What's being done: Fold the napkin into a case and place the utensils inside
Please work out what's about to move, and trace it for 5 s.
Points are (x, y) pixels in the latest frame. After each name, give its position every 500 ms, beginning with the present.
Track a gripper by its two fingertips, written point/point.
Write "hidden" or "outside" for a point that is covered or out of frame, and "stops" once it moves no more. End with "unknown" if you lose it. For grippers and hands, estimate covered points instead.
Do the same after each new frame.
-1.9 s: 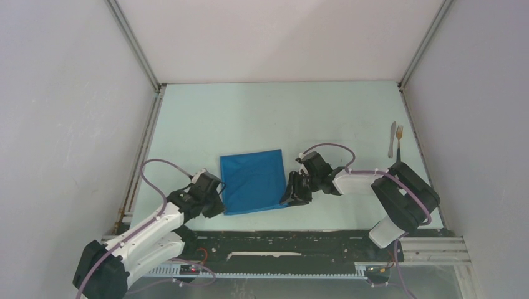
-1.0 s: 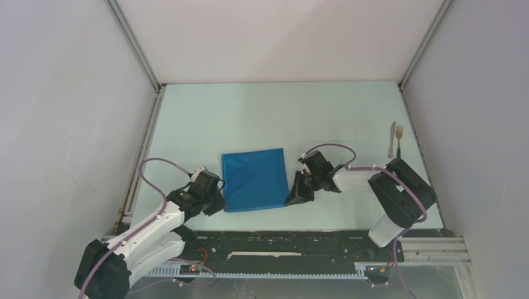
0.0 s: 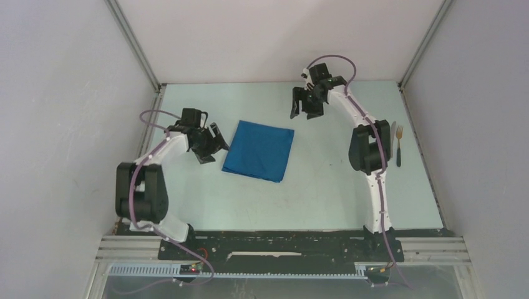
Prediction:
blue cloth napkin: (259, 151) (259, 152) (259, 152) (267, 156) (272, 167) stops
robot's left gripper: (215, 160)/(229, 150) (219, 170)/(227, 164) (225, 172)/(227, 170) (253, 190)/(253, 190) (246, 202)/(257, 190) (240, 158)/(242, 154) (238, 154)/(240, 149) (237, 153)/(240, 149) (236, 153)/(239, 149) (235, 154)/(239, 147) (234, 143)/(240, 135)
robot's right gripper: (291, 118)/(306, 119) (288, 163)/(301, 166) (282, 166)/(294, 168) (296, 171)/(309, 176) (299, 168)/(315, 172) (247, 170)/(257, 176) (239, 174)/(248, 180) (234, 177)/(243, 182) (239, 190)/(248, 194) (245, 201)/(255, 204) (252, 139)/(262, 145)

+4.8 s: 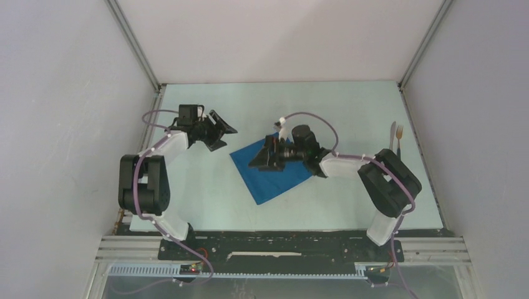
robot's left gripper: (227, 143)/(236, 132) (240, 158)/(244, 153) (237, 158)/(240, 153) (236, 158)/(244, 148) (254, 186)/(261, 184) (261, 205)/(265, 203) (261, 203)/(267, 200) (259, 203)/(264, 200) (259, 202)/(261, 200) (260, 199)/(260, 199) (257, 203)/(257, 203)
robot's right gripper: (249, 164)/(258, 168) (253, 127)/(262, 135) (261, 125)/(270, 135) (282, 114)/(292, 125) (313, 163)/(327, 168) (313, 163)/(326, 168) (313, 163)/(326, 167) (313, 163)/(325, 168) (313, 163)/(325, 168) (312, 163)/(324, 168) (310, 170)/(318, 173)

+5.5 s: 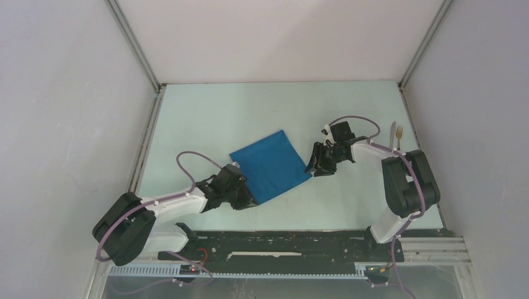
robot's right gripper: (305, 172)/(313, 175) (305, 173)/(310, 175) (306, 169)/(313, 172) (304, 170)/(311, 172) (304, 171)/(310, 173) (305, 172)/(308, 173) (300, 170)/(300, 170) (302, 170)/(306, 171) (303, 171)/(307, 172) (305, 172)/(305, 172) (290, 166)/(290, 166)

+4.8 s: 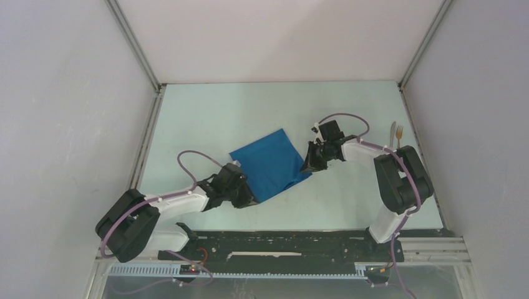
robot's left gripper: (257, 201)/(258, 201) (257, 201)/(258, 201) (254, 203)/(259, 200) (229, 188)/(239, 180) (222, 182)/(231, 172) (221, 183)/(230, 173) (221, 185)/(231, 175) (235, 155)/(238, 152) (245, 142)/(247, 140) (240, 151)/(241, 150) (235, 151)/(240, 147)
robot's right gripper: (301, 172)/(301, 172) (279, 156)/(279, 156) (259, 152)/(259, 152) (250, 155)/(250, 155) (243, 153)/(243, 153) (238, 152)/(238, 152) (233, 151)/(240, 151) (251, 128)/(259, 132) (265, 119)/(273, 125) (263, 123)/(271, 129) (261, 125)/(270, 131)

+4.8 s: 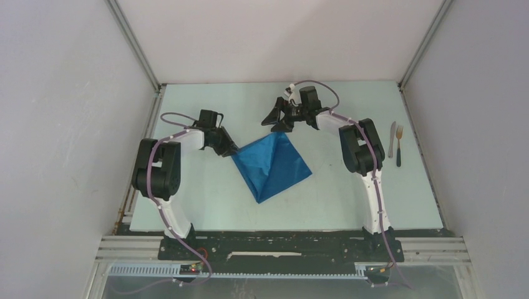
robot's left gripper: (236, 152)/(239, 150) (239, 153)/(246, 148) (237, 157)/(244, 153) (234, 153)/(242, 148) (235, 153)/(239, 150) (234, 156)/(239, 153) (237, 154)/(237, 154) (233, 152)/(233, 152) (233, 153)/(233, 153) (232, 153)/(233, 153) (254, 154)/(255, 154)

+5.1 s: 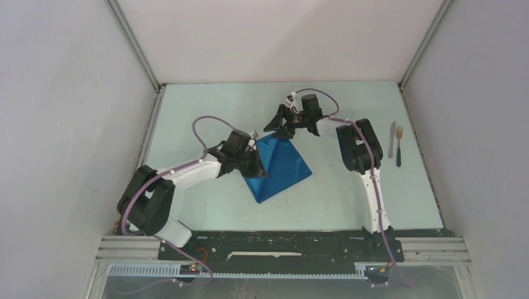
robot's left gripper: (267, 175)/(267, 175) (267, 186)/(267, 186) (266, 191)/(266, 191) (265, 187)/(265, 187) (261, 199)/(261, 199) (264, 190)/(264, 190) (262, 199)/(262, 199) stops
robot's right gripper: (264, 131)/(272, 136) (264, 131)/(272, 137) (264, 131)/(272, 137) (263, 131)/(271, 137) (263, 132)/(271, 137) (261, 132)/(270, 138) (247, 167)/(257, 170) (255, 160)/(261, 166) (260, 145)/(266, 154) (264, 129)/(271, 138) (268, 112)/(276, 120)

